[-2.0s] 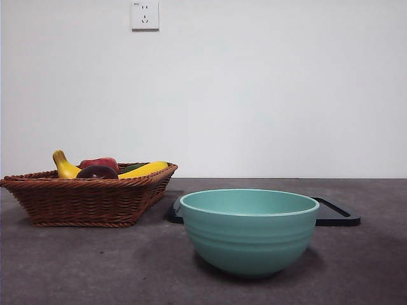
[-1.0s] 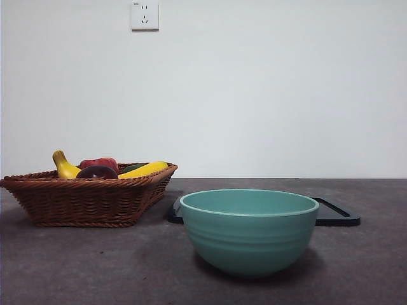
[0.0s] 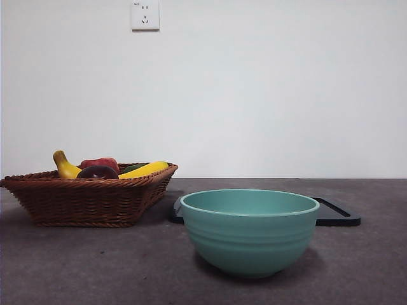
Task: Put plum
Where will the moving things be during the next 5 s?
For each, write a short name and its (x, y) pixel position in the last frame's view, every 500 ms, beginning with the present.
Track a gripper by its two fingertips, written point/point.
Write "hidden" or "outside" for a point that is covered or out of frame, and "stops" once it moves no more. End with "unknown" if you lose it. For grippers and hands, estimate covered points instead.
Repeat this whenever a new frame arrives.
dark red plum: (97, 185) (97, 185) (97, 185) (97, 185) (97, 185) (97, 185) (119, 150) (168, 72) (225, 156) (240, 212) (248, 221)
left gripper: outside outside outside (58, 124)/(108, 112) (72, 167)/(122, 162) (79, 187)/(122, 185) (100, 156)/(140, 147) (143, 84)/(190, 60) (200, 159)/(251, 152) (219, 211)/(271, 215) (223, 217)/(277, 223)

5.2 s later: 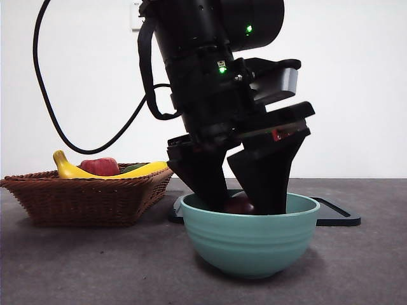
dark red plum: (251, 222) (254, 222) (254, 222) (254, 222) (254, 222) (254, 222) (254, 221) (251, 204) (249, 154) (260, 174) (257, 186)
teal bowl: (249, 232) (249, 232) (249, 232) (249, 232) (249, 232) (249, 232) (250, 232) (247, 214) (246, 160) (257, 179) (254, 192)
left gripper: (224, 217)/(279, 224) (182, 50)/(224, 26) (59, 25)/(88, 0) (36, 37)/(60, 0) stops
right gripper: outside outside outside outside (323, 92)/(364, 129) (286, 186)/(321, 197) (285, 206)/(298, 210) (283, 189)/(292, 193) (278, 143)/(285, 145) (286, 164)/(291, 165) (284, 151)/(296, 154)

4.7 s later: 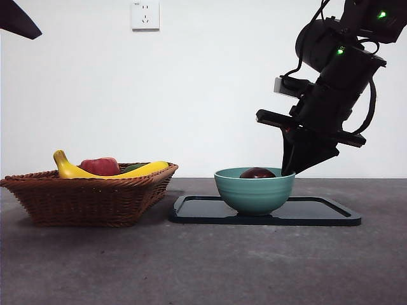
left gripper: (38, 36)/(62, 0) (38, 36)/(62, 0) (41, 34)/(65, 0) (50, 29)/(71, 0) (58, 31)/(80, 0) (117, 51)/(142, 13) (206, 102)/(239, 84) (239, 160)/(272, 153) (247, 182)/(276, 177) (246, 189)/(273, 187) (246, 186)/(272, 182)
right gripper: (284, 176)/(288, 177) (286, 133)/(303, 137) (336, 43)/(354, 53) (363, 59)/(381, 74) (369, 48)/(386, 64) (370, 50)/(388, 66) (371, 51)/(389, 67) (381, 58)/(399, 74) stops

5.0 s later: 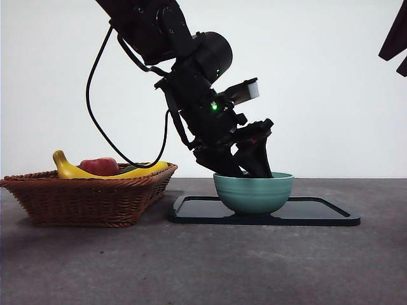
dark red plum: (257, 187) (213, 103) (143, 38) (94, 126) (97, 183) stops
left gripper: (248, 189)/(274, 186) (200, 103)/(227, 94) (125, 36)/(156, 24) (76, 120)/(108, 113) (86, 182)/(117, 180) (82, 149)/(113, 144) (68, 108)/(97, 88) (34, 60)/(60, 15) (33, 56)/(58, 11) stops
right gripper: (382, 58)/(400, 74) (382, 58)/(400, 74) (382, 58)/(400, 74) (381, 58)/(399, 74) (381, 58)/(399, 74) (381, 58)/(399, 74) (381, 58)/(398, 73) (380, 57)/(398, 73) (350, 39)/(379, 64) (280, 111)/(312, 126) (279, 178)/(306, 186)

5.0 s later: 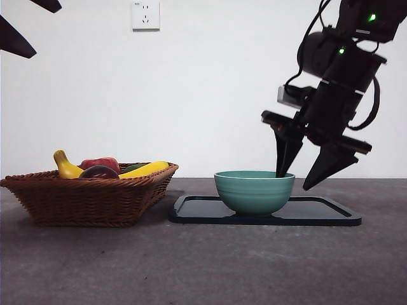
teal bowl: (254, 193) (256, 174) (282, 53) (267, 161) (256, 228) (254, 233) stops
left gripper: (33, 56)/(58, 11) (33, 56)/(58, 11) (33, 56)/(58, 11) (33, 56)/(57, 11) (32, 57)/(57, 11) (32, 57)/(57, 11) (30, 58)/(55, 12) (27, 60)/(53, 13) (36, 43)/(43, 33) (36, 41)/(42, 35) outside
right gripper: (279, 181)/(305, 189) (286, 162)/(291, 164) (319, 46)/(328, 50) (302, 143)/(311, 146) (284, 203)/(304, 207) (271, 131)/(305, 145) (305, 22)/(334, 52) (337, 0)/(361, 35) (344, 8)/(351, 17) stops

